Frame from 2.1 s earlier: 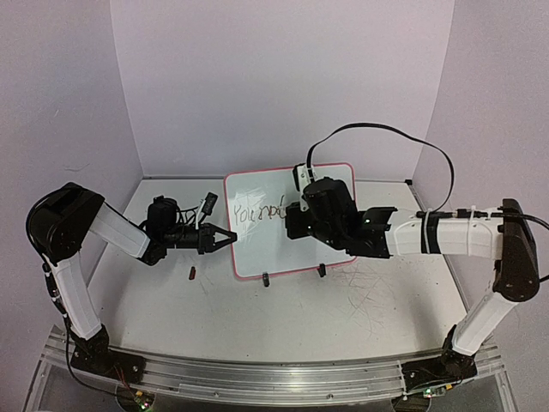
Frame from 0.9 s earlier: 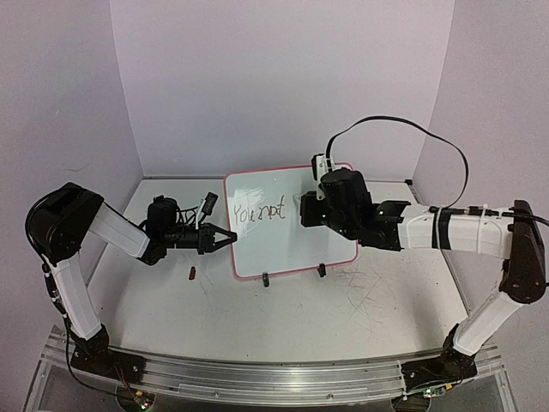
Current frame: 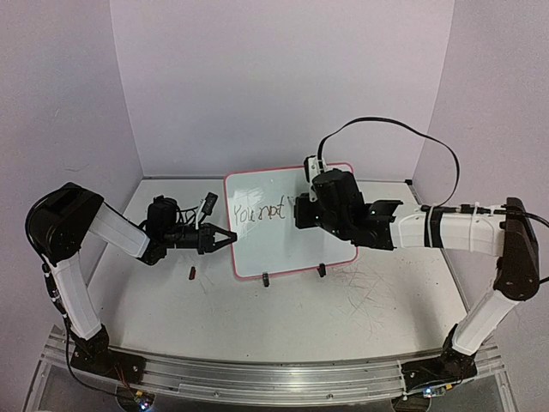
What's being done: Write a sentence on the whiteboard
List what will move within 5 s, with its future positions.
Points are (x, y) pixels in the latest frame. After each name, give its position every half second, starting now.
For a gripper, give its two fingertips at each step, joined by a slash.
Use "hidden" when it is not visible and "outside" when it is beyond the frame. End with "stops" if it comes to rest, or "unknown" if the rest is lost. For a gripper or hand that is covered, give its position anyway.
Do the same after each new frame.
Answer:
whiteboard marker: (298, 205) (298, 217) (299, 220) (297, 215) (297, 212) (299, 212) stops
robot's right gripper: (298, 201)/(301, 201) (297, 212)/(300, 212) (300, 217)/(303, 217) (297, 210)/(300, 209) (297, 208)/(299, 207) (301, 206)/(304, 205) (302, 209)/(305, 209) (305, 210)/(308, 210) (307, 209)/(310, 209) (306, 207)/(309, 207) (303, 206)/(306, 206)

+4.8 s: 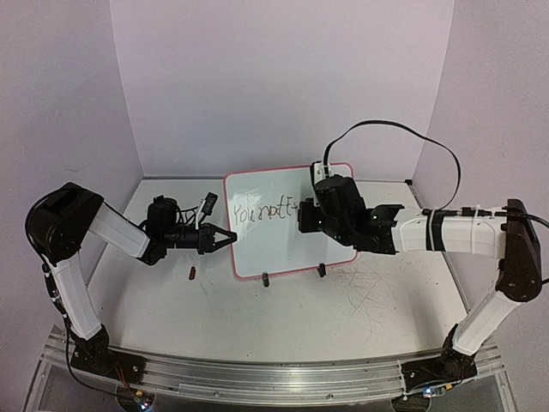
whiteboard marker: (302, 210) (303, 217) (307, 220) (310, 211) (309, 210) (309, 211) (309, 215) (309, 221) (309, 217) (310, 213) (315, 210)
robot's right gripper: (304, 206)/(307, 206) (303, 210)/(306, 209) (308, 215)/(311, 215) (310, 205)/(313, 205) (309, 206)/(312, 206) (309, 207)/(312, 206) (310, 213)/(313, 213) (309, 218)/(312, 217) (310, 214)/(313, 214) (311, 208)/(314, 208) (316, 205)/(319, 205)

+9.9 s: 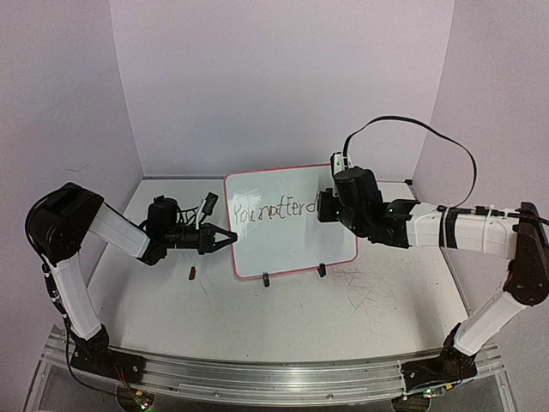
whiteboard marker: (324, 200) (327, 205) (330, 210) (331, 211) (332, 214) (332, 213) (332, 211) (334, 211) (333, 208) (329, 210) (334, 208)
robot's right gripper: (325, 195)/(328, 195) (325, 206)/(328, 206) (330, 209)/(333, 209) (331, 211)/(333, 211) (331, 211)/(334, 210) (332, 208)/(335, 207) (330, 208)/(332, 208) (335, 207)/(338, 207) (332, 204)/(335, 204) (328, 207)/(331, 207) (333, 210)/(336, 210)

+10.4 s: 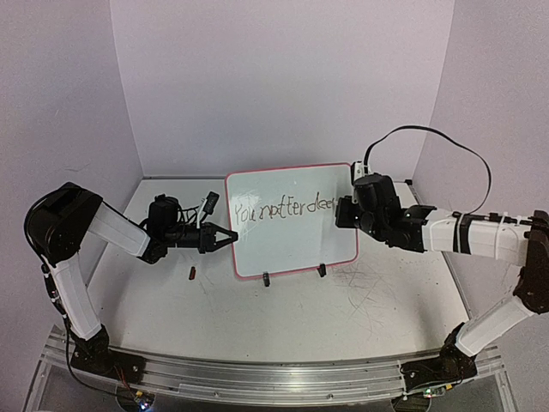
whiteboard marker: (341, 206) (342, 212) (342, 210) (343, 205) (342, 206) (344, 207) (343, 209) (351, 200) (348, 198) (348, 203) (351, 205)
robot's right gripper: (342, 204)/(344, 204) (342, 215)/(345, 216) (342, 208)/(345, 208) (343, 204)/(346, 204) (344, 203)/(347, 204) (345, 206)/(347, 206) (343, 206)/(346, 207) (352, 198)/(354, 198) (349, 195)/(352, 195) (348, 200)/(351, 200) (351, 205)/(354, 206)

